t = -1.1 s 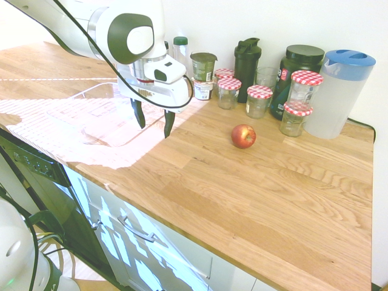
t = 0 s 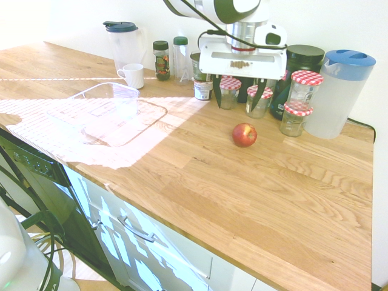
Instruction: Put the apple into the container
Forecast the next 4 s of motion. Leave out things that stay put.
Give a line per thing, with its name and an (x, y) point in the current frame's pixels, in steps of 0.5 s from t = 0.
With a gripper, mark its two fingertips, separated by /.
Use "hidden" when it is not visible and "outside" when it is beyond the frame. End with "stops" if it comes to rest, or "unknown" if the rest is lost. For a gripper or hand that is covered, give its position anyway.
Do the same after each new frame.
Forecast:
red apple: (244, 135) (248, 131) (248, 132) (244, 124) (214, 88) (151, 66) (104, 82) (99, 99) (104, 110)
robot gripper: (219, 108)/(251, 112) (231, 134)/(261, 138) (235, 137)/(263, 141) (231, 129)/(255, 133) (201, 93)/(226, 96) (139, 73)/(164, 73) (92, 89)/(117, 88) (87, 106)/(111, 105) (92, 117)/(114, 117)

